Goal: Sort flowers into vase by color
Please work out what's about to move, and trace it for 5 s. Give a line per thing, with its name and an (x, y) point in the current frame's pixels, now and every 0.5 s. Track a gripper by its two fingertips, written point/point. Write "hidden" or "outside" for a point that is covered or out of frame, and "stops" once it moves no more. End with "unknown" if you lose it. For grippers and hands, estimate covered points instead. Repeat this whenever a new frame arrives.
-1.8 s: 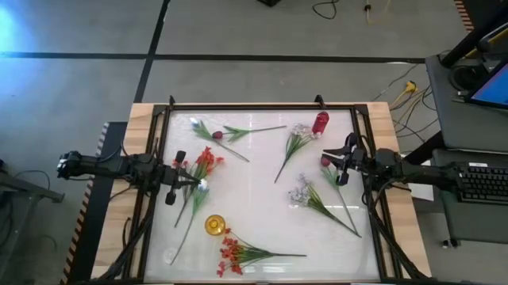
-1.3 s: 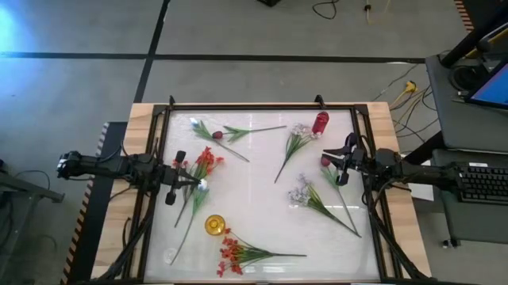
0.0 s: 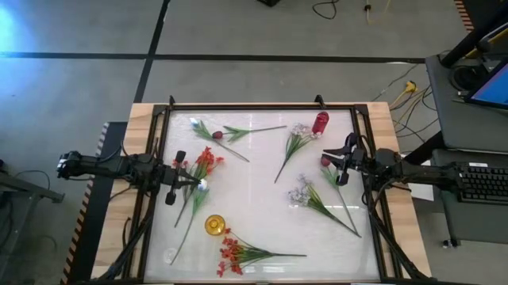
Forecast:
red flower bunch: (198, 175) (198, 175) (198, 175) (198, 175) (198, 175) (198, 175) (198, 175) (198, 175) (198, 175) (198, 175) (208, 166)
robot's left gripper: (201, 183)/(201, 183) (201, 183)/(201, 183) (201, 183)/(201, 183) (189, 167)/(189, 167) (200, 163)/(200, 163) (205, 171)/(205, 171) (195, 178)/(196, 178) (183, 187)/(189, 191) (181, 191)/(190, 198) (181, 192)/(189, 198) (181, 192)/(182, 192)

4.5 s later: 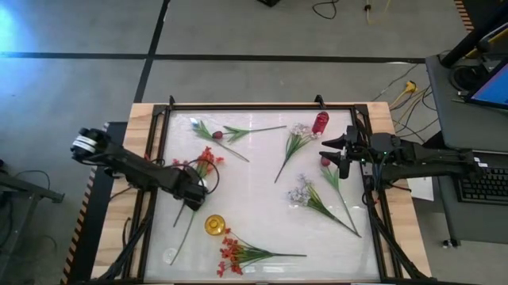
red flower bunch: (198, 175) (208, 166) (218, 157) (237, 162) (226, 168) (207, 171) (203, 171) (201, 169) (201, 166) (217, 142) (222, 196)
robot's left gripper: (181, 192)/(189, 198) (181, 192)/(182, 192) (188, 176)/(188, 176) (224, 179)/(224, 179) (210, 177)/(210, 177) (188, 186)/(189, 186) (183, 183)/(191, 190) (184, 179)/(192, 184) (189, 180)/(189, 180) (209, 160)/(209, 160) (219, 205)/(219, 205)

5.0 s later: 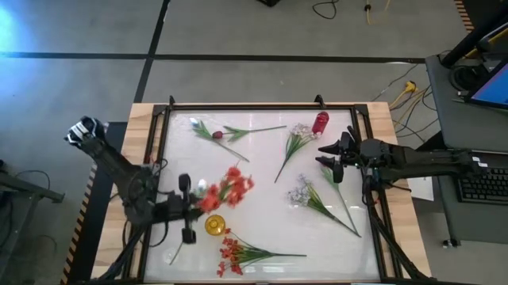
red flower bunch: (222, 196) (211, 208) (212, 214) (210, 211) (209, 206) (212, 199) stops
robot's left gripper: (219, 205)/(219, 205) (215, 223)/(215, 223) (217, 218)/(217, 218) (213, 216)/(213, 219) (210, 215)/(211, 223) (208, 210)/(210, 221) (201, 208)/(204, 220) (197, 210)/(201, 223) (198, 210)/(203, 222) (205, 231)/(206, 237) (207, 263)/(207, 263)
robot's right gripper: (314, 159)/(317, 151) (314, 159)/(316, 151) (314, 159)/(316, 151) (314, 159)/(316, 151) (314, 158)/(316, 151) (314, 158)/(316, 150) (313, 158)/(316, 151) (313, 162)/(314, 156) (308, 175)/(309, 168) (312, 178)/(315, 170) (312, 180)/(315, 173)

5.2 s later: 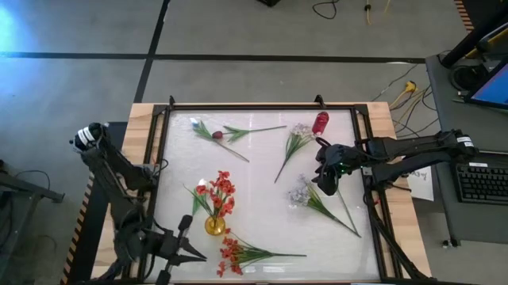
pale lavender flower bunch: (315, 203) (315, 203) (315, 203) (315, 203) (315, 203) (315, 203) (315, 202) (307, 192) (301, 152) (331, 98) (341, 86)
robot's left gripper: (205, 261)/(205, 261) (177, 227)/(177, 227) (176, 216)/(176, 216) (174, 204)/(174, 204) stops
robot's right gripper: (312, 180)/(315, 173) (312, 180)/(315, 173) (310, 183)/(314, 176) (318, 191)/(323, 184) (318, 203)/(326, 192) (315, 211)/(321, 200) (313, 207)/(315, 204) (309, 206)/(309, 206) (282, 157)/(282, 156) (316, 95)/(316, 95) (338, 81)/(338, 81)

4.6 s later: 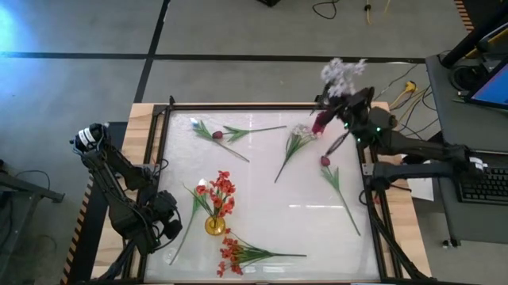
pale lavender flower bunch: (340, 87) (341, 85) (340, 84) (336, 86) (335, 93) (333, 95) (331, 93) stops
robot's left gripper: (176, 207)/(176, 207) (176, 207)/(176, 207) (176, 207)/(176, 207) (176, 207)/(176, 207) (176, 207)/(176, 207) (176, 207)/(176, 207) (170, 225)/(170, 225) (184, 220)/(188, 227) (188, 214)/(193, 221) (191, 210)/(195, 217) (190, 208)/(194, 212)
robot's right gripper: (327, 85)/(328, 85) (339, 80)/(340, 80) (333, 84)/(333, 84) (328, 88)/(334, 86) (328, 94)/(339, 90) (328, 103)/(343, 98) (322, 117)/(336, 112) (316, 126)/(328, 121) (316, 127)/(328, 121) stops

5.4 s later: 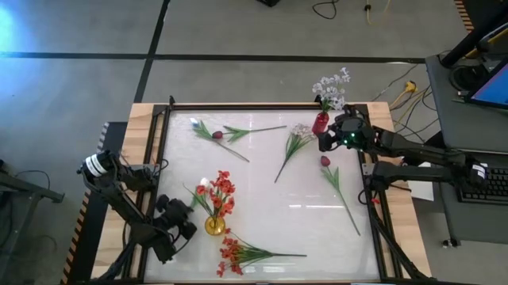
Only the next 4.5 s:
blue and white tulip: (191, 208) (196, 195) (198, 178) (195, 159) (195, 149) (205, 139) (215, 130) (235, 130) (260, 137) (284, 142)
robot's left gripper: (190, 208)/(190, 208) (193, 201)/(193, 201) (194, 183)/(194, 183) (191, 167)/(191, 167) (189, 160)/(189, 160) (195, 157)/(195, 157) (202, 144)/(202, 144) (239, 133)/(239, 133) (267, 147)/(267, 147) (269, 148)/(269, 148)
robot's right gripper: (316, 131)/(327, 125) (311, 141)/(322, 133) (308, 146)/(317, 137) (306, 148)/(314, 139) (301, 153)/(307, 141) (293, 157)/(295, 141) (283, 158)/(285, 140) (286, 158)/(288, 140) (290, 163)/(290, 141) (273, 160)/(274, 136)

